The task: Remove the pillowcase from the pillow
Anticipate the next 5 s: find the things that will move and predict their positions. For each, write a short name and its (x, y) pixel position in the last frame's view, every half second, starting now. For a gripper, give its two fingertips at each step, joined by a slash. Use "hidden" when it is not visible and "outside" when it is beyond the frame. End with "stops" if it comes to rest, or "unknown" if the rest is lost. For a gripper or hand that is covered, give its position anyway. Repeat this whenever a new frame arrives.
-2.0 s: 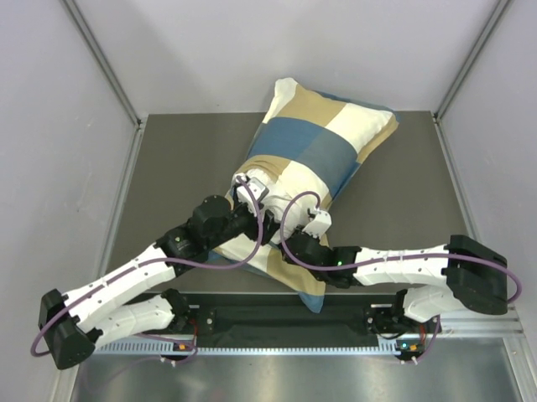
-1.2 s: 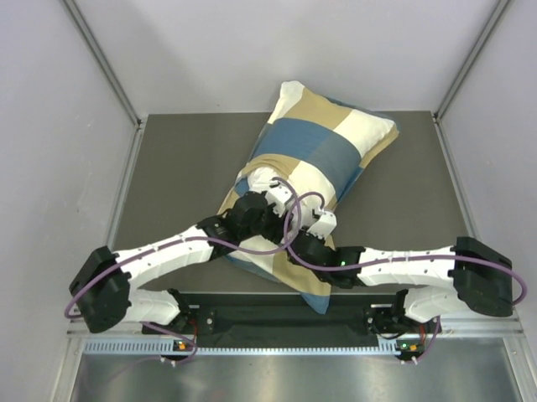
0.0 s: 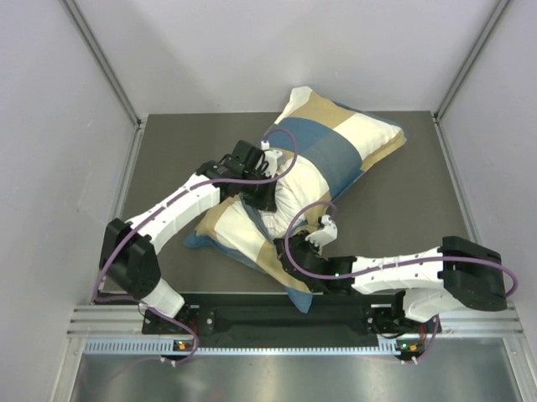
blue, tan and cream checked pillowcase: (300, 186) (297, 185) (292, 170) (273, 132) (297, 168) (303, 182) (302, 189) (302, 189) (304, 190) (308, 192) (305, 174)
white pillow: (303, 182) (300, 181) (294, 167) (277, 127) (299, 161) (305, 175) (305, 180) (305, 181) (306, 181) (311, 183) (307, 165)
robot's left gripper: (272, 206)/(273, 206) (268, 196)/(269, 197) (262, 179)/(263, 179) (230, 94)/(232, 94) (261, 149)/(262, 150) (282, 198)/(283, 198) (287, 206)/(288, 206) (290, 208)/(291, 209) (293, 211)/(294, 211) (301, 209)/(302, 209) (296, 207)/(297, 207)
robot's right gripper: (275, 247)/(275, 247) (273, 243)/(273, 243) (269, 258)/(269, 258) (294, 301)/(294, 301) (282, 247)/(295, 245) (297, 255)/(326, 252) (309, 237)/(339, 238) (305, 219)/(335, 218) (303, 227)/(306, 226) (312, 236)/(312, 236) (308, 254)/(308, 254)

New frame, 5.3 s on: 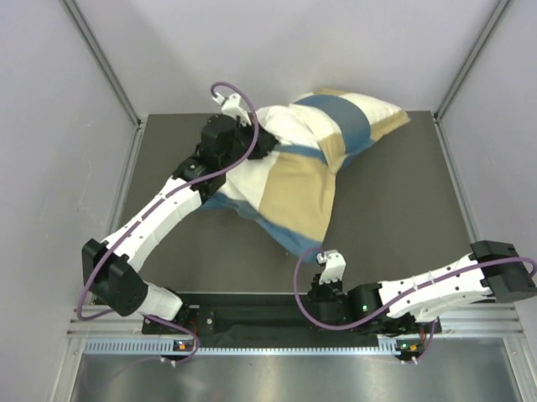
blue, tan and cream checked pillowcase: (302, 162) (304, 168) (305, 172) (305, 173) (306, 173) (309, 170) (309, 167) (304, 160) (296, 148) (293, 159) (294, 173)
white pillow: (305, 152) (306, 159) (306, 162) (307, 163) (308, 164) (310, 162) (310, 158) (306, 151) (299, 139) (296, 150) (297, 164)
robot's left gripper: (277, 139)/(278, 139) (276, 151)/(278, 151) (276, 158)/(277, 158) (277, 163)/(278, 163) (279, 163)/(279, 163) (286, 155)/(287, 155) (290, 149)/(291, 149) (285, 135)/(286, 134) (266, 85)/(267, 85) (263, 135)/(264, 135) (257, 165)/(258, 165)
robot's right gripper: (308, 293)/(308, 293) (295, 276)/(303, 275) (311, 258)/(341, 255) (308, 228)/(336, 228) (295, 229)/(297, 229) (299, 235)/(299, 235) (296, 237)/(296, 237) (287, 235)/(287, 235) (297, 270)/(297, 270) (288, 242)/(303, 234) (280, 188)/(310, 173)

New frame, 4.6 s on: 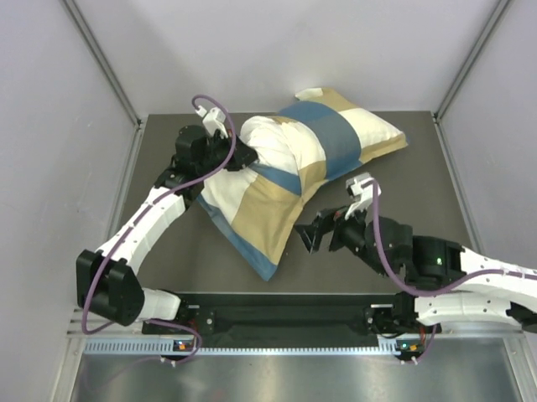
blue, tan and cream checked pillowcase: (294, 170) (294, 173) (294, 173) (294, 174) (292, 175) (292, 176) (295, 175) (296, 177) (294, 178) (294, 176) (305, 150)
white pillow: (296, 161) (297, 164) (297, 164) (296, 165) (294, 166) (294, 167) (298, 166) (300, 168) (297, 169) (298, 168) (307, 144)
robot's left gripper: (260, 152)/(260, 152) (258, 165)/(259, 165) (259, 169)/(260, 169) (255, 171)/(256, 171) (243, 165)/(258, 168) (241, 194)/(254, 189) (250, 192)/(263, 184) (262, 195)/(263, 195) (250, 202)/(250, 202) (247, 213)/(247, 213) (247, 260)/(247, 260)
robot's right gripper: (294, 225)/(321, 212) (274, 184)/(301, 167) (254, 173)/(276, 151) (256, 171)/(265, 160) (260, 166)/(260, 166) (259, 168)/(259, 168) (261, 175)/(261, 175) (264, 179)/(264, 179) (259, 173)/(259, 173) (261, 170)/(261, 170) (284, 118)/(284, 118)

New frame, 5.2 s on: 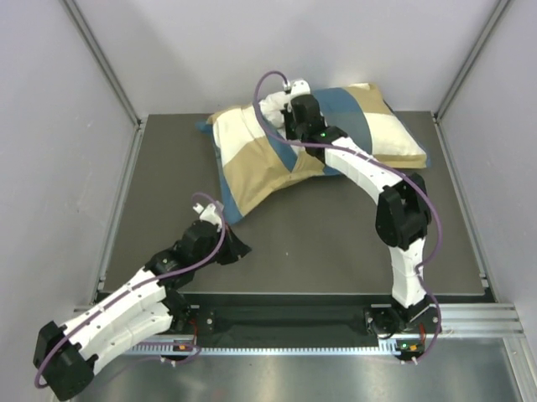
blue, tan and cream checked pillowcase: (309, 141) (314, 147) (315, 149) (311, 156) (304, 168) (296, 174) (295, 176) (304, 173) stops
white pillow: (310, 135) (317, 142) (318, 144) (314, 152) (307, 163) (299, 170) (298, 172) (306, 169) stops
robot's left gripper: (250, 249)/(250, 249) (254, 185)/(276, 178) (266, 182)/(267, 182) (254, 196)/(255, 196) (242, 205)/(242, 205) (233, 214)/(233, 214) (234, 220)/(234, 220) (248, 213)/(256, 211) (239, 209)/(254, 203) (232, 187)/(247, 181) (232, 198)/(245, 192)
robot's right gripper: (288, 125)/(288, 125) (282, 147)/(282, 147) (284, 157)/(284, 157) (279, 162)/(279, 162) (270, 168)/(270, 168) (263, 175)/(263, 175) (264, 182)/(264, 182) (284, 179)/(284, 179) (281, 180)/(281, 180) (282, 183)/(282, 183) (283, 184)/(283, 184)

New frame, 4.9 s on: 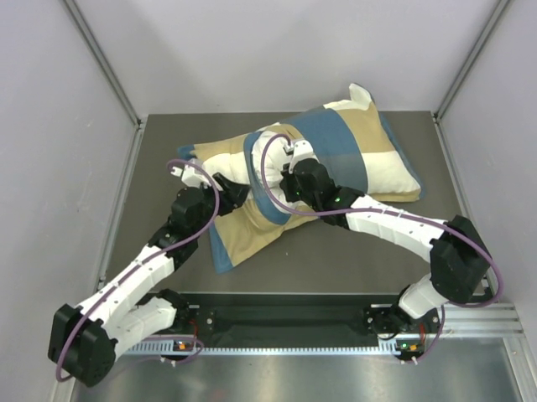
blue, tan and cream checked pillowcase: (306, 171) (306, 171) (307, 170) (310, 168) (309, 168) (309, 169) (319, 165) (330, 160) (335, 157) stops
white pillow: (309, 168) (309, 168) (309, 168) (312, 163) (312, 163) (312, 163) (322, 160) (333, 157) (338, 154) stops
robot's left gripper: (235, 192)/(249, 185) (233, 210)/(245, 205) (249, 205)/(252, 204) (243, 208)/(243, 208) (238, 213)/(238, 213) (236, 214)/(236, 214) (235, 216)/(235, 216) (267, 201)/(267, 201) (281, 195)/(281, 195) (285, 193)/(285, 193) (285, 188)/(285, 188)
robot's right gripper: (283, 184)/(283, 184) (283, 184)/(283, 184) (284, 185)/(284, 185) (296, 170)/(296, 170) (303, 168)/(303, 168) (307, 165)/(307, 165) (316, 163)/(316, 163) (333, 163)/(333, 163) (312, 175)/(334, 169) (298, 194)/(327, 181) (297, 197)/(324, 184)

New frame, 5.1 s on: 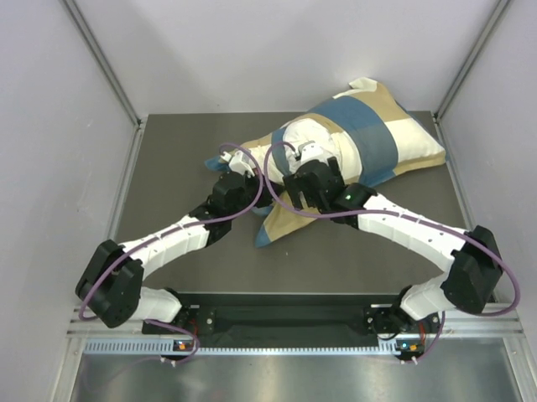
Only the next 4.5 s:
blue, tan and cream checked pillowcase: (337, 154) (337, 155) (335, 156) (395, 164) (368, 168) (346, 165) (352, 173) (355, 173) (350, 174) (345, 175)
white pillow: (340, 150) (340, 150) (340, 146) (393, 156) (367, 159) (347, 155) (354, 165) (356, 167) (351, 167) (346, 167)
robot's left gripper: (285, 187)/(285, 187) (276, 195)/(276, 195) (258, 187)/(258, 187) (217, 198)/(217, 198) (245, 177)/(245, 177) (260, 200)/(275, 193) (268, 204)/(285, 193) (271, 206)/(287, 194) (282, 201)/(282, 201) (268, 206)/(268, 206)
robot's right gripper: (297, 195)/(324, 183) (304, 186)/(304, 186) (341, 153)/(341, 153) (436, 131)/(436, 131) (361, 149)/(361, 149) (300, 165)/(300, 165) (294, 183)/(294, 183) (292, 193)/(292, 193) (295, 187)/(295, 187) (304, 166)/(304, 166)

